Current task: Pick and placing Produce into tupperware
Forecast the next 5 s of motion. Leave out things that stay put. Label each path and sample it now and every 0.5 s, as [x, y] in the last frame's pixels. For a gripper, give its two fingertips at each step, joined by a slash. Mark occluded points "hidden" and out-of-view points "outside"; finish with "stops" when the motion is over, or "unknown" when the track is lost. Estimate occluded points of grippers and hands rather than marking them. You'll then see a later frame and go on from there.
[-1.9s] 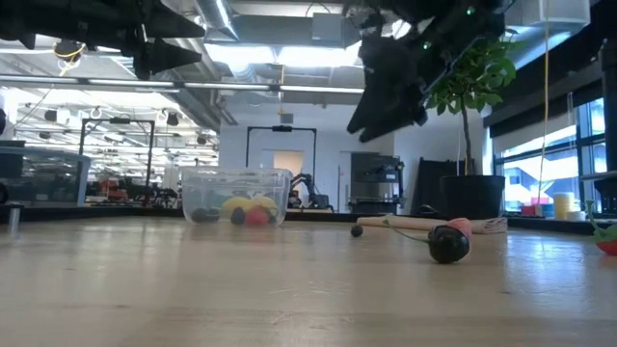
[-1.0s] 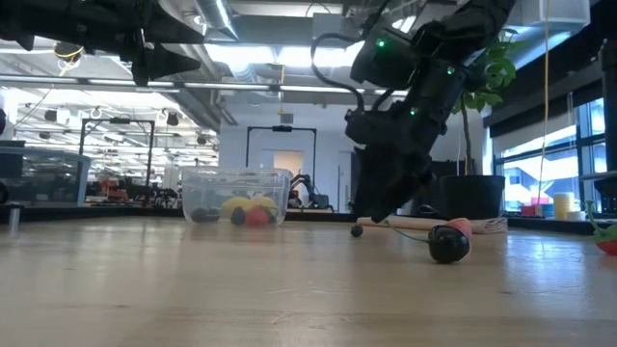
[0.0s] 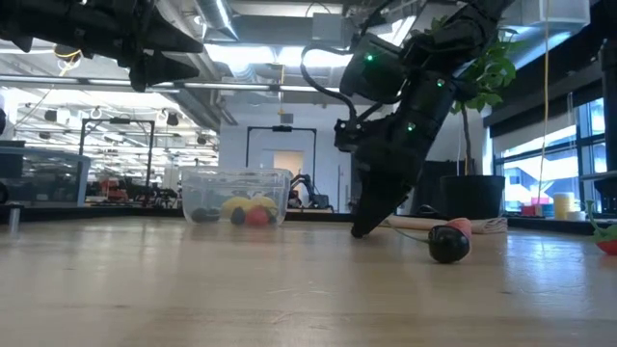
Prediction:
small dark blueberry: [357, 230] [357, 230] [349, 217] [307, 164] [263, 136] [262, 177] [254, 190] [244, 211] stops
robot's left gripper: [200, 75]/[204, 52] [200, 75]/[204, 52] [197, 86]/[201, 65] stops
robot's right gripper: [357, 237]/[364, 235] [356, 237]/[360, 236] [358, 237]/[360, 237] [300, 148]/[302, 149] [252, 141]/[254, 143] [256, 174]/[260, 176] [251, 168]/[264, 174] [254, 139]/[271, 150] [386, 93]/[385, 109] [448, 173]/[437, 182] [461, 211]/[449, 212]

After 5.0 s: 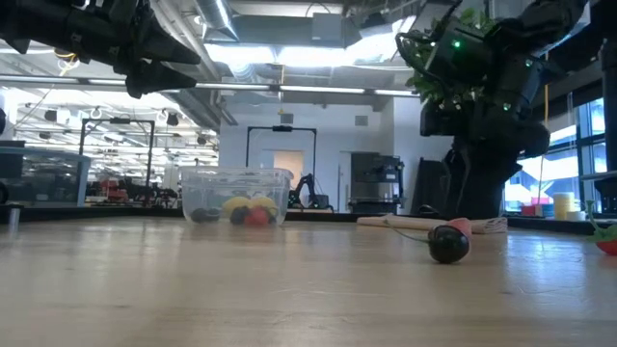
pink raspberry: [459, 230] [458, 230] [456, 229] [391, 172] [283, 82] [266, 140] [267, 184] [270, 200] stops
robot's right gripper: [461, 211]/[449, 212] [458, 219]/[448, 220] [459, 238]/[452, 237] [363, 136]/[363, 140] [269, 54]/[272, 59] [253, 138]/[257, 140] [259, 163]/[264, 165] [262, 156]/[273, 160] [315, 37]/[308, 60] [394, 114]/[362, 134] [468, 178]/[417, 191]

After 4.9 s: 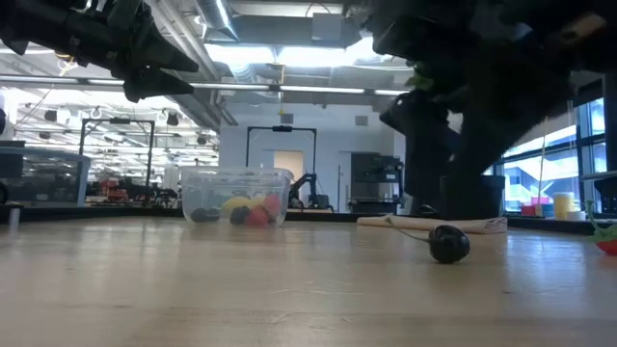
dark cherry with stem: [447, 244] [447, 244] [442, 239] [428, 228] [273, 45] [257, 89] [264, 158] [251, 192] [236, 203] [221, 210] [212, 214]
robot's right gripper: [459, 169]/[413, 184] [467, 225]/[422, 225] [462, 262]/[424, 255] [436, 242]/[419, 240] [262, 44]/[266, 51] [248, 80]/[254, 86] [254, 165]/[260, 168] [252, 166]/[263, 171] [280, 89]/[285, 103] outside/[420, 24] outside/[570, 76]

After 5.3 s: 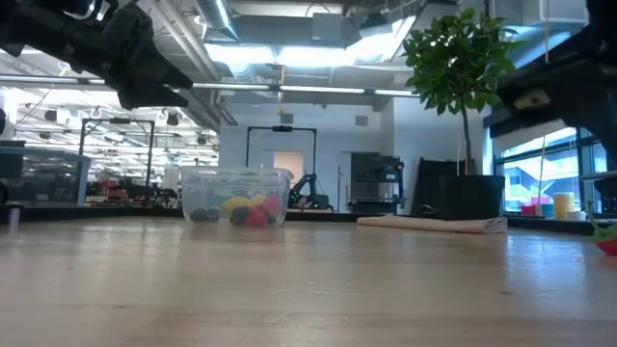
round red fruit: hidden hidden hidden [457, 132] hidden [249, 133] [252, 149] [253, 155] [248, 180] [245, 199] [245, 199]
robot's right gripper: outside outside outside outside/[560, 202] [271, 0]/[272, 6] [239, 71]/[247, 75] [241, 154]/[249, 155] [243, 153]/[251, 154] [242, 153]/[253, 155] [303, 136]/[308, 140] [385, 49]/[376, 66]

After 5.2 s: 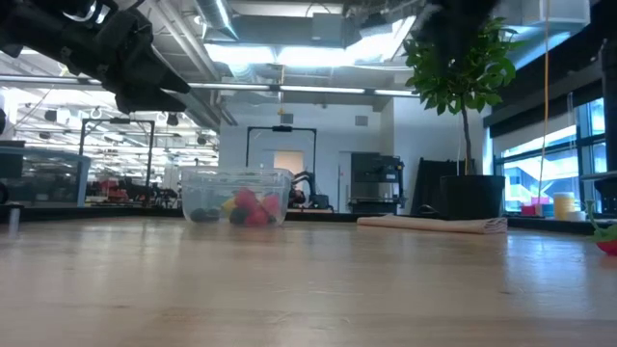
strawberry with green stem: [609, 239] [609, 239] [609, 239] [607, 239] [599, 239] hidden [261, 31] [268, 176] [269, 178] [258, 205] [258, 205]
robot's right gripper: [452, 49]/[436, 67] [604, 127]/[563, 145] outside/[610, 222] outside/[607, 255] outside/[608, 243] outside [246, 20]/[249, 26] [258, 169]/[263, 171] [264, 175]/[270, 178] [262, 161]/[271, 165] [347, 62]/[344, 84]

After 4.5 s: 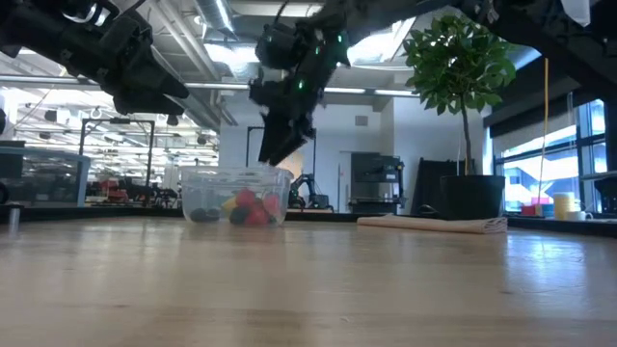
robot's right gripper: [262, 161]/[271, 165] [347, 62]/[344, 84] [505, 77]/[510, 100] outside outside outside outside outside outside [253, 54]/[256, 58] [264, 163]/[267, 164]

